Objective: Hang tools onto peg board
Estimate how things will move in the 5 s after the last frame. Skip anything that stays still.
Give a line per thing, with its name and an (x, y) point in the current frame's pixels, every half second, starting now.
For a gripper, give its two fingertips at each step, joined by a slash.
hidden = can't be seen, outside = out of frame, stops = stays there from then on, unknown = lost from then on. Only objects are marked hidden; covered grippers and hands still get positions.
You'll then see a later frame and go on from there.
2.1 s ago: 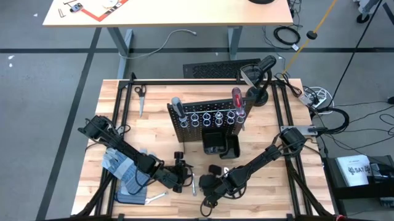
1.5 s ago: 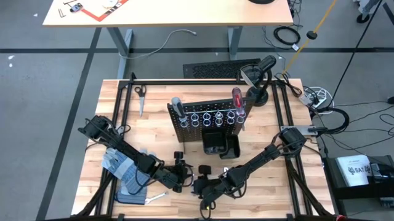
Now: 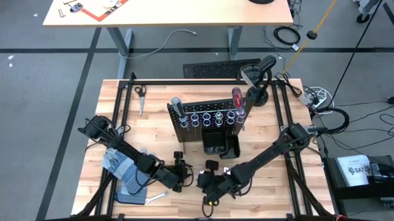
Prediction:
small silver wrench: (203, 182) (204, 181) (206, 180) (206, 183) (204, 186) (201, 192) (201, 192) (201, 192) (201, 192) (201, 191) (201, 187)
robot's left gripper: (192, 166)/(192, 174) (192, 166)/(192, 174) (192, 166)/(192, 174) (192, 166)/(192, 174) (192, 166)/(192, 174) (192, 166)/(191, 174) (193, 183)/(190, 190) (193, 182)/(190, 187) stops
robot's right gripper: (197, 185)/(197, 180) (202, 184)/(204, 177) (207, 182)/(211, 175) (210, 180)/(211, 178) (207, 184)/(207, 184) (201, 187)/(201, 187) (203, 198)/(203, 192) (210, 196)/(210, 191) (208, 201)/(208, 201) (207, 203)/(207, 203) (208, 190)/(208, 190)

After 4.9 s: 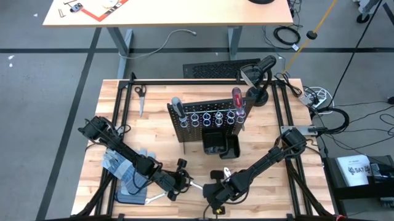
robot's left gripper: (193, 179)/(191, 185) (193, 179)/(191, 185) (192, 178)/(190, 184) (192, 178)/(190, 184) (192, 178)/(190, 184) (192, 178)/(190, 184) (190, 181)/(188, 186) (187, 182)/(184, 187) (185, 182)/(182, 187) (184, 184)/(181, 189) (188, 183)/(186, 188)
robot's right gripper: (209, 192)/(209, 192) (203, 188)/(203, 188) (206, 184)/(206, 184) (207, 184)/(207, 184) (206, 181)/(206, 181) stops

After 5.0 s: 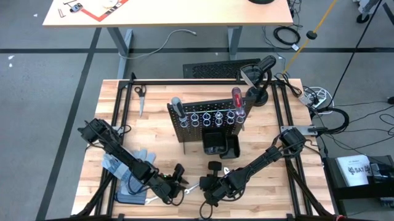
robot's right gripper: (205, 180)/(205, 180) (205, 180)/(205, 180) (205, 180)/(205, 180) (204, 180)/(204, 180) (204, 180)/(204, 179) (205, 179)/(205, 179) (203, 179)/(203, 179) (194, 185)/(195, 183) (197, 182)/(198, 175) (193, 182)/(195, 176) (193, 186)/(194, 180)

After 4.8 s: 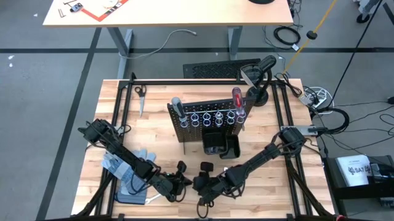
small silver wrench: hidden hidden hidden hidden hidden (190, 169) (212, 161) (226, 156) (198, 168) (174, 168) (172, 164)
robot's left gripper: (192, 182)/(191, 183) (192, 182)/(192, 183) (192, 183)/(192, 184) (193, 176)/(192, 184) (181, 164)/(181, 172) (168, 163)/(168, 173) (169, 162)/(169, 171) (173, 158)/(173, 167) (175, 156)/(176, 165) (175, 158)/(175, 166) (174, 161)/(173, 170)
robot's right gripper: (192, 187)/(193, 180) (194, 183)/(194, 179) (194, 181)/(194, 181) (194, 181)/(194, 181) (185, 184)/(185, 184) (184, 161)/(184, 161) (212, 146)/(212, 146) (227, 152)/(227, 152) (203, 161)/(203, 161) (169, 163)/(169, 163) (178, 148)/(178, 148)

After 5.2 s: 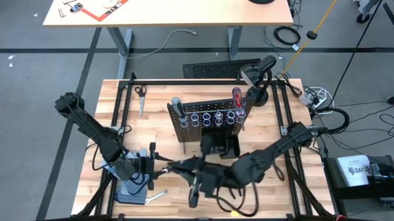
small silver wrench: (169, 170) (215, 158) (215, 150) (213, 144) (212, 138) (212, 136) (212, 136) (212, 136) (210, 142) (224, 157) (228, 126)
robot's right gripper: (168, 163)/(168, 163) (205, 156)/(205, 156) (220, 153)/(220, 153) (210, 142)/(210, 142) (210, 139)/(210, 139) (210, 138)/(210, 138) (210, 138)/(210, 137) (210, 138)/(210, 137) (208, 143)/(208, 143) (218, 155)/(218, 155) (224, 121)/(224, 121)

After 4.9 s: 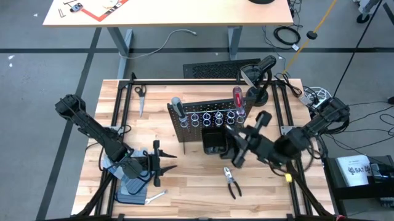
small silver wrench: (229, 130) (226, 114) (229, 115) (231, 117) stops
robot's right gripper: (226, 126)/(226, 126) (223, 110)/(223, 109) (225, 105)/(226, 105) (227, 103)/(228, 102) (224, 106)/(229, 101) (228, 124)/(233, 116) (228, 167)/(229, 158) (223, 192)/(224, 186) (233, 191)/(235, 186) (234, 189)/(237, 184) (233, 182)/(235, 178)

